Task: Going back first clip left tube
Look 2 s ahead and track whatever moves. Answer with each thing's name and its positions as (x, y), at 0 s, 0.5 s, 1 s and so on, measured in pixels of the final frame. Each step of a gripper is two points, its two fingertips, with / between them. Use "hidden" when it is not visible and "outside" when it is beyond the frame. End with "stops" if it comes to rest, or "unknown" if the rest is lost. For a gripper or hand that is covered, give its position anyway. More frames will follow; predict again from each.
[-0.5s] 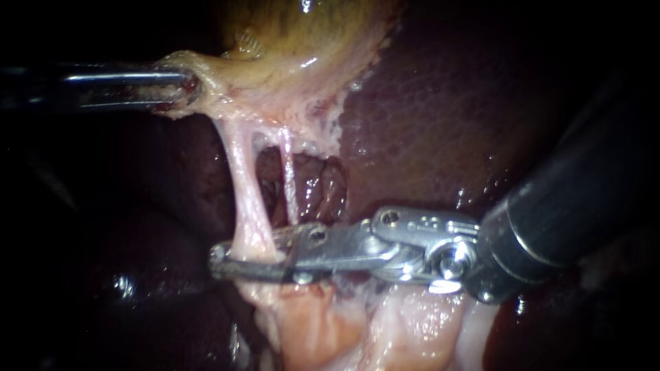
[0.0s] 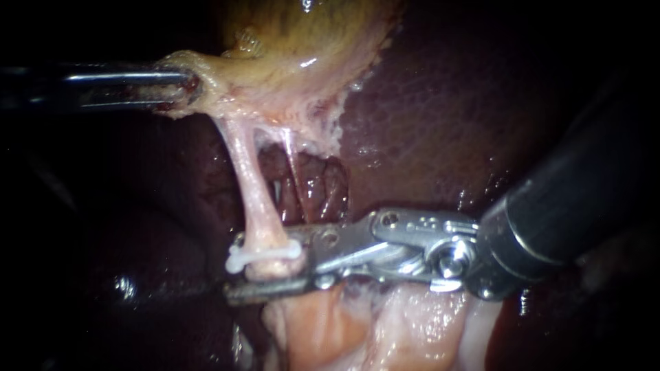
white plastic surgical clip: (264, 255) (264, 241) (271, 246) (277, 251) (284, 256)
yellow-green gallbladder with attached tubes: (290, 73) (290, 72) (297, 75) (304, 78) (311, 80)
left gripper: (197, 79)/(193, 99) (195, 77)/(192, 97) (216, 84)/(213, 103) (237, 91)/(234, 110) (258, 98)/(255, 116)
right gripper: (237, 243)/(228, 296) (259, 210)/(264, 271) (306, 195)/(311, 260) (354, 181)/(358, 250) (401, 166)/(405, 239)

